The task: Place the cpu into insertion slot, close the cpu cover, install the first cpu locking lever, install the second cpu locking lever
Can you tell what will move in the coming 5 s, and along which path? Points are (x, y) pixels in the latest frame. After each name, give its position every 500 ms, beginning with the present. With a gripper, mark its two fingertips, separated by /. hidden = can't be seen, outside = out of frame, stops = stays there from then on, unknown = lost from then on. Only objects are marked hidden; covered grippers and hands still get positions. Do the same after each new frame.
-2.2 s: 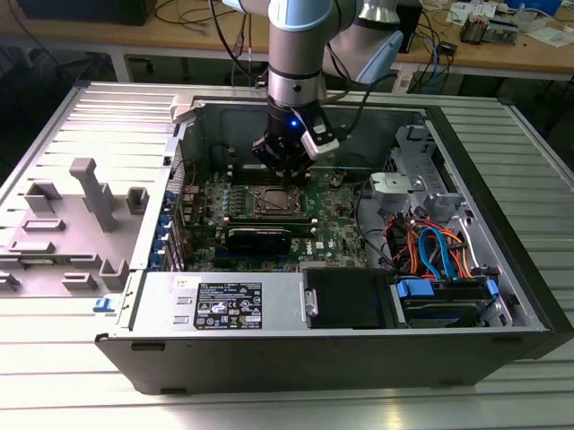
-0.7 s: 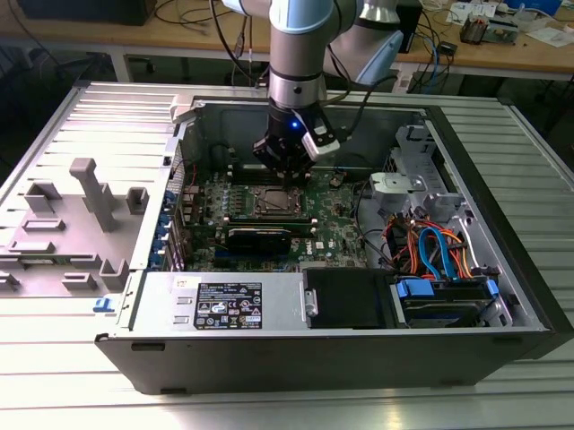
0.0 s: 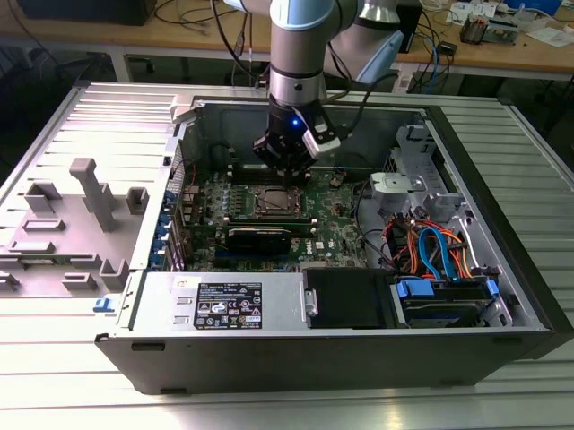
gripper: (287, 184)/(287, 184) (287, 184)/(287, 184) (287, 186)/(287, 186) (287, 186)/(287, 186) (288, 187)/(287, 187) (288, 189)/(287, 189) (288, 191)/(288, 191) (288, 191)/(288, 191) (288, 189)/(288, 189) (288, 192)/(288, 192) (289, 196)/(288, 196)

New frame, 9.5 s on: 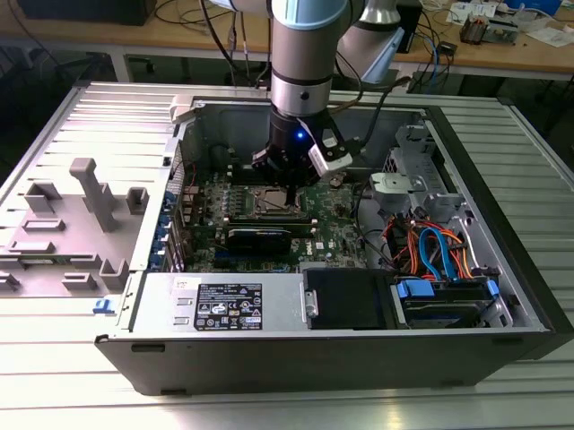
gripper: (290, 201)/(290, 201) (289, 202)/(288, 202) (284, 204)/(284, 204) (284, 205)/(284, 205) (284, 206)/(284, 206) (284, 206)/(284, 206) (284, 207)/(284, 207) (284, 210)/(284, 210) stops

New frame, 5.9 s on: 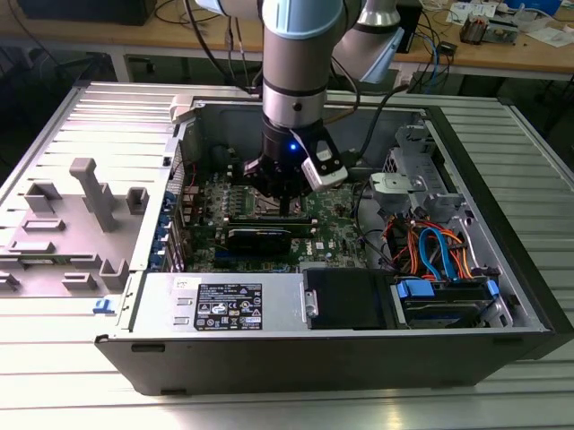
gripper: (284, 211)/(284, 211) (283, 210)/(282, 210) (279, 209)/(279, 209) (271, 207)/(270, 207) (266, 207)/(266, 207) stops

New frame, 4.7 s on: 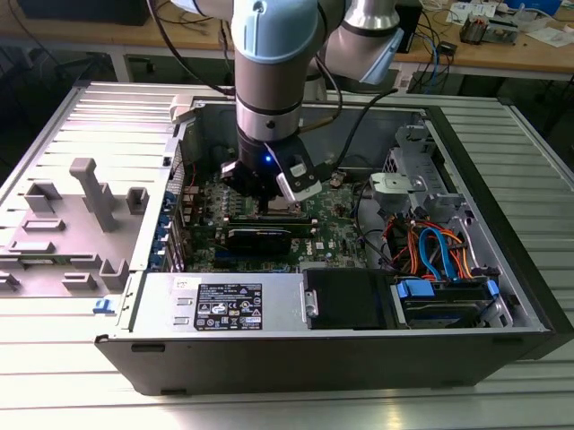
gripper: (264, 207)/(264, 207) (261, 207)/(260, 207) (259, 208)/(259, 208) (257, 210)/(257, 210) (256, 211)/(256, 211) stops

